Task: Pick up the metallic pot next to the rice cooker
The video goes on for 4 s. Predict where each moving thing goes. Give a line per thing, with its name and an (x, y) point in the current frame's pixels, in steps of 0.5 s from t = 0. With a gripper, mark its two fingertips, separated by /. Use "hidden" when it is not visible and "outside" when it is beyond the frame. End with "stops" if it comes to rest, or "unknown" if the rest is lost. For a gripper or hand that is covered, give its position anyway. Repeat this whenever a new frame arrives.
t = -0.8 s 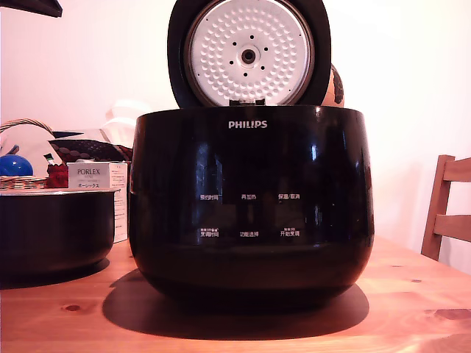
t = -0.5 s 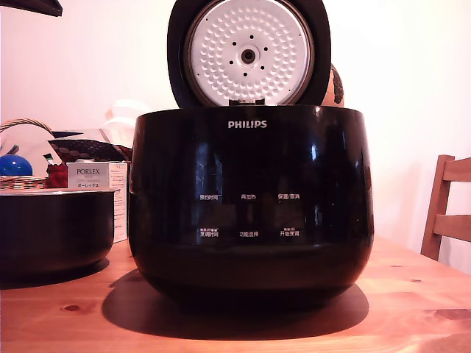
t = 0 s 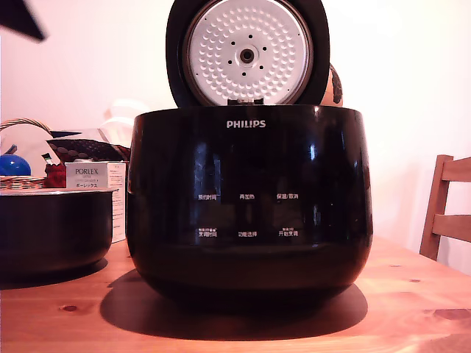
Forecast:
dark metallic pot: (50, 235) (50, 235) (50, 235) (50, 235) (50, 235) (49, 233) (50, 191) (51, 125) (53, 63)
black robot gripper: (43, 39)/(40, 35) (5, 41)/(2, 37) (8, 110)/(1, 107) (11, 172)/(0, 171) (14, 212)/(0, 214) (10, 224)/(1, 226) outside outside outside

